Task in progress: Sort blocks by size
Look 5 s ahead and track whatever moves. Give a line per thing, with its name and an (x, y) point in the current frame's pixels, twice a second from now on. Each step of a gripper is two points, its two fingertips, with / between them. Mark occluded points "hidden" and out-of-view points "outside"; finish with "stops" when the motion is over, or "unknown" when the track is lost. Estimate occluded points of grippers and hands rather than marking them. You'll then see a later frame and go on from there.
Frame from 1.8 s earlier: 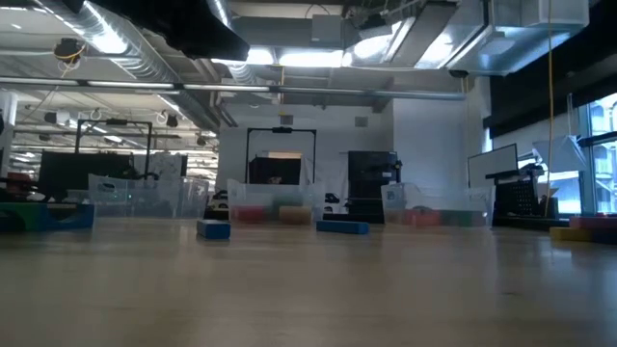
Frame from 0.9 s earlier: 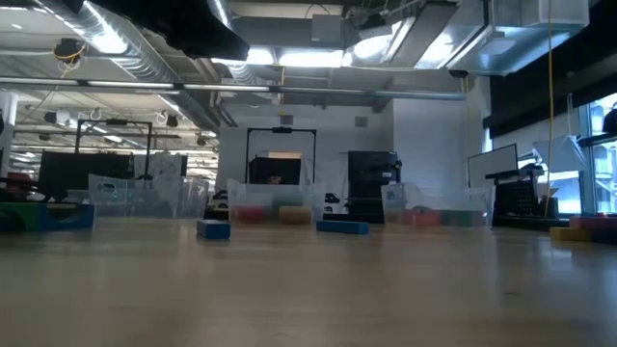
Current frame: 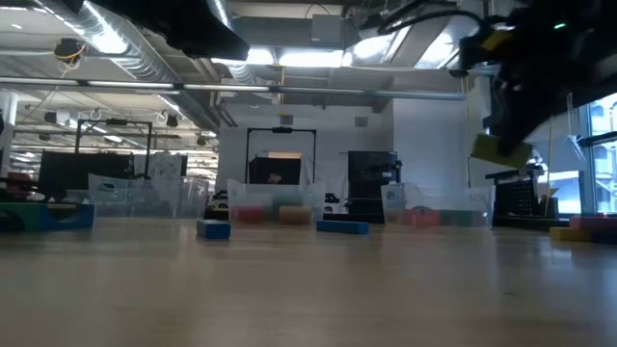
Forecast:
yellow rectangular block: (501, 152) (472, 156) (443, 160) (423, 190) hidden hidden hidden hidden hidden hidden hidden
robot's right gripper: (501, 154)/(500, 153) (468, 154)/(470, 153) (436, 156)/(439, 155) (412, 195)/(415, 194) (408, 200)/(417, 199) (432, 157)/(440, 158) (540, 100)/(542, 116) outside outside outside outside

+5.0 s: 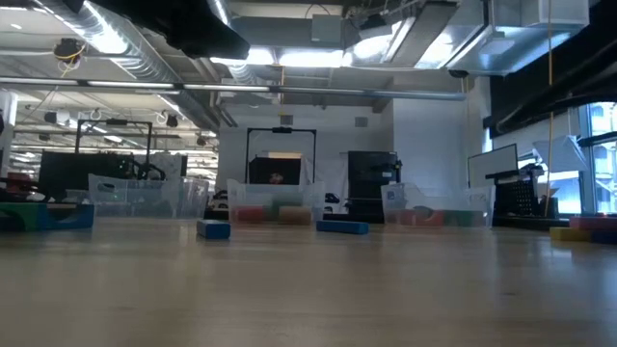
orange arch block: hidden hidden hidden hidden hidden hidden hidden (557, 155) (471, 164) (440, 189) (435, 214)
robot's right gripper: outside outside outside outside outside outside outside (515, 148)/(522, 155) (430, 149)/(440, 150) (422, 182)/(433, 181) (439, 163)/(456, 163)

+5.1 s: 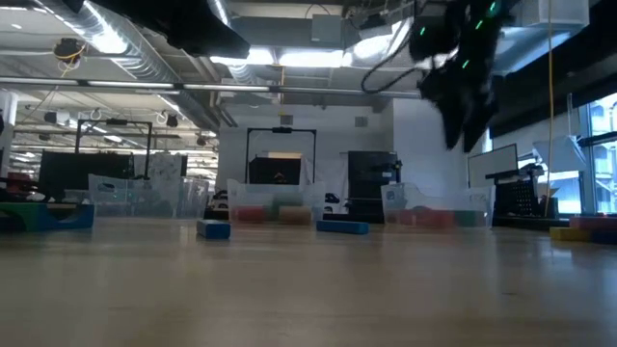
green block: hidden hidden hidden hidden hidden hidden hidden hidden hidden (523, 195) (464, 172)
robot's right gripper: (449, 149)/(466, 152) (533, 106)/(543, 121) outside outside outside outside outside outside outside (522, 190)/(523, 190) (453, 165)/(454, 166)

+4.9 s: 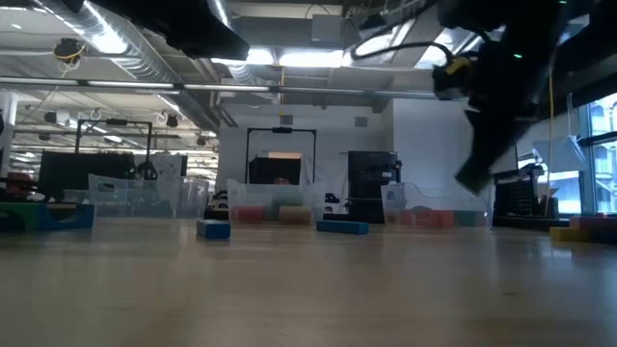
green block: (472, 177) (431, 153) (419, 152) (426, 167) (429, 186) (425, 203) stops
robot's right gripper: (471, 177)/(472, 178) (413, 137)/(415, 138) (410, 145)/(412, 145) (413, 161)/(415, 161) (424, 188)/(427, 188) (423, 200)/(431, 199) (420, 160)/(433, 160) (482, 130)/(489, 136) outside/(601, 125) outside outside

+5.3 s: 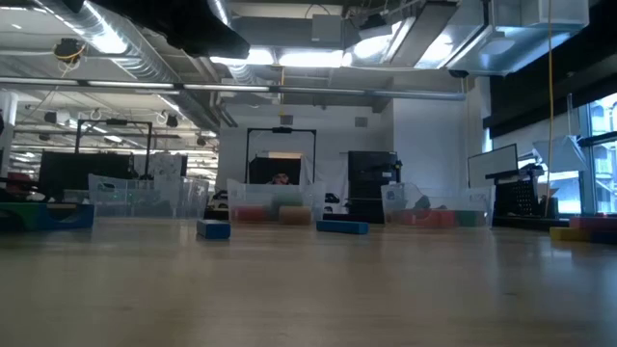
yellow arch block: hidden hidden hidden (584, 162) (537, 157) (459, 148) (446, 171) (435, 196) (431, 207) stops
robot's left gripper: (248, 55)/(248, 50) (248, 55)/(248, 50) (248, 55)/(248, 50) (250, 51)/(250, 45) (250, 50)/(250, 46) (251, 47)/(251, 42) (251, 47)/(251, 42) (251, 45)/(251, 40) (251, 42)/(250, 37) stops
robot's right gripper: outside outside outside outside (508, 167)/(510, 163) (450, 148)/(456, 142) (425, 170)/(433, 167) (423, 185)/(440, 181) (441, 161)/(453, 160) (591, 132)/(582, 149) outside

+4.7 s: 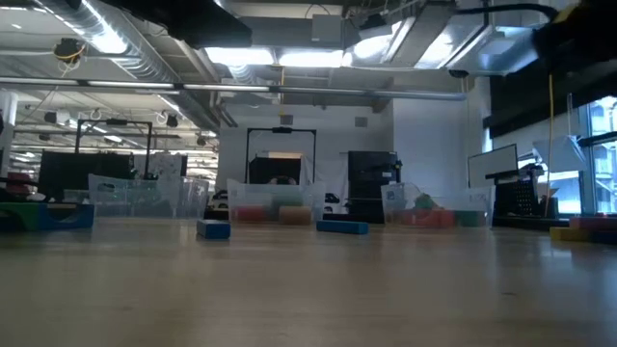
red block: hidden hidden hidden hidden hidden hidden (490, 124) (460, 136) (446, 167) (447, 183) (447, 201)
robot's right gripper: outside outside outside outside outside outside (509, 129)/(509, 129) (450, 133)/(452, 132) (435, 170)/(438, 169) (439, 184)/(442, 184) (435, 183)/(446, 181)

